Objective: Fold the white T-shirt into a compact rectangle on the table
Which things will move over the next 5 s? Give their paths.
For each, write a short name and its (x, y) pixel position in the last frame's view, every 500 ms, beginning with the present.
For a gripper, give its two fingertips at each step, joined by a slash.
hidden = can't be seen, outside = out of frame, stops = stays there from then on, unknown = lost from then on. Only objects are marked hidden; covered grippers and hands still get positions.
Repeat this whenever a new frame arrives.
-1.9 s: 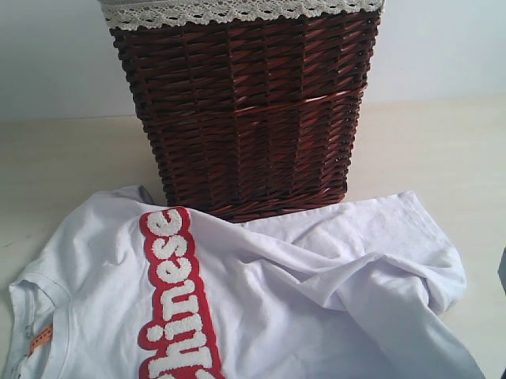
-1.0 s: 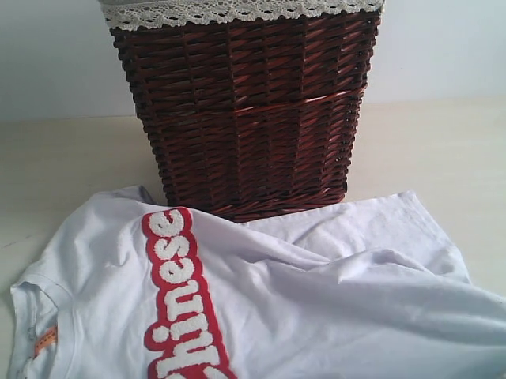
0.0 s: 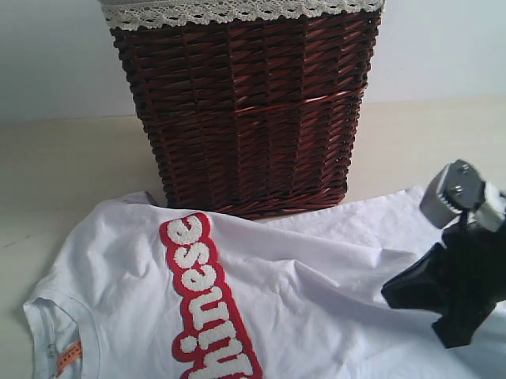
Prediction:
robot's right gripper: (387, 298)/(387, 296) (332, 355)/(332, 355) outside (387, 202)/(387, 201) (406, 234)/(406, 234) (386, 200)/(386, 200) (451, 289)/(451, 289) (440, 353)/(440, 353) (419, 365)/(419, 364) (465, 269)/(476, 261) (473, 268)/(473, 268)

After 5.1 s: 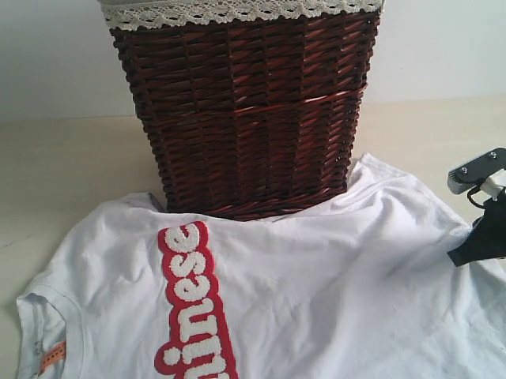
dark brown wicker basket: (247, 104) (247, 104) (247, 104) (247, 104) (247, 104) (247, 104) (243, 98) (241, 91) stops
robot's right gripper: (473, 256)/(473, 256) (471, 287)/(471, 286) (477, 273)/(478, 273) outside (474, 291)/(474, 291) (306, 201)/(309, 198) (267, 127)/(271, 127) (271, 115)/(275, 115) (482, 108)/(492, 107) outside outside

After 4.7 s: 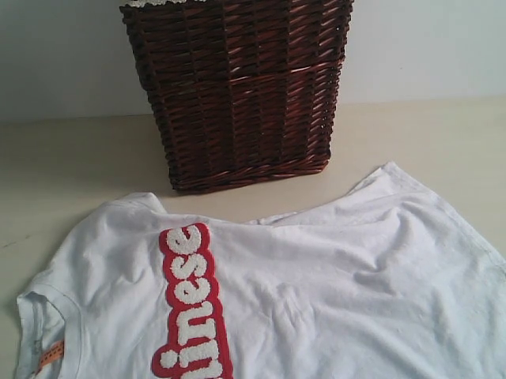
robot's left gripper: outside outside outside outside outside outside outside (23, 217)/(24, 217) (80, 196)/(108, 222) (132, 235)/(132, 237) (124, 215)/(125, 228)

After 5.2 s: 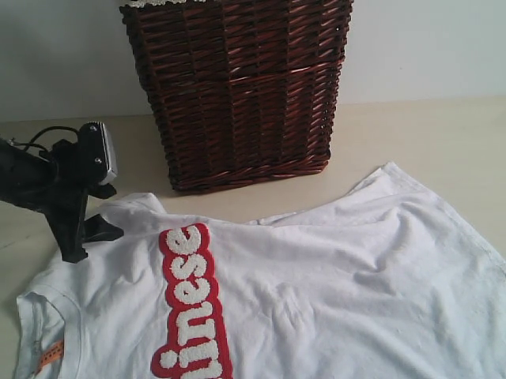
white T-shirt with red lettering: (269, 292) (271, 293) (278, 302) (279, 302) (280, 303) (280, 303) (280, 303) (269, 286) (262, 284) (255, 283) (247, 283)
robot's left gripper: (114, 195)/(120, 235) (118, 209)/(119, 212) (108, 315)/(103, 327) (100, 207)/(96, 255) (124, 242)/(129, 275) (124, 221)/(124, 222) (125, 270)/(125, 281) (88, 169)/(90, 172) (60, 129)/(97, 174) (92, 283)/(92, 284) (68, 277)/(71, 285)

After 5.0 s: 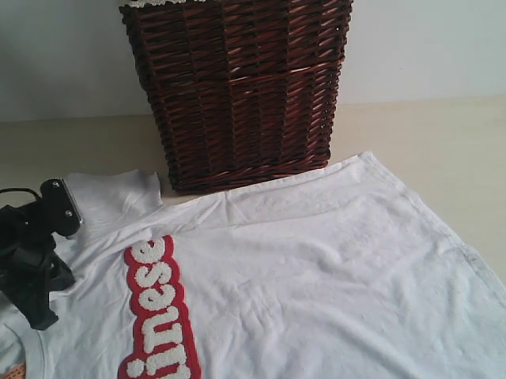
white T-shirt with red lettering: (247, 283) (247, 283) (242, 279) (220, 274) (209, 272) (205, 272) (202, 273) (202, 274) (202, 275) stops
robot's left gripper: (68, 277)/(71, 285) (81, 203)/(93, 219) (114, 203)/(117, 206) (100, 165)/(100, 165) (55, 86)/(56, 86) (31, 100)/(82, 111) (70, 220)/(80, 238) (48, 357)/(48, 358) (47, 373)/(46, 374) outside (66, 315)/(65, 316)

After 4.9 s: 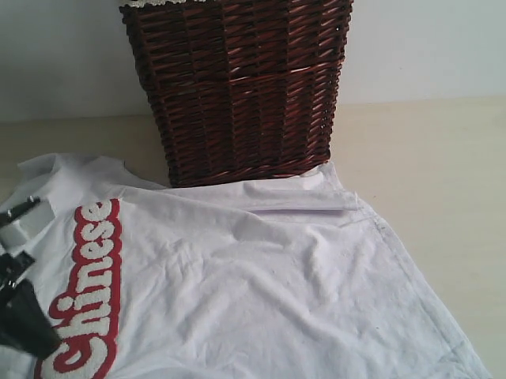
white T-shirt with red lettering: (202, 277) (211, 283) (220, 289) (221, 291) stops
robot's left gripper: (50, 360)/(49, 361) (66, 337)/(66, 338) (77, 329)/(77, 330) (62, 167)/(67, 172) outside/(9, 202) (28, 206)/(28, 206) outside outside outside (3, 192)/(4, 193) (9, 266)/(2, 281)

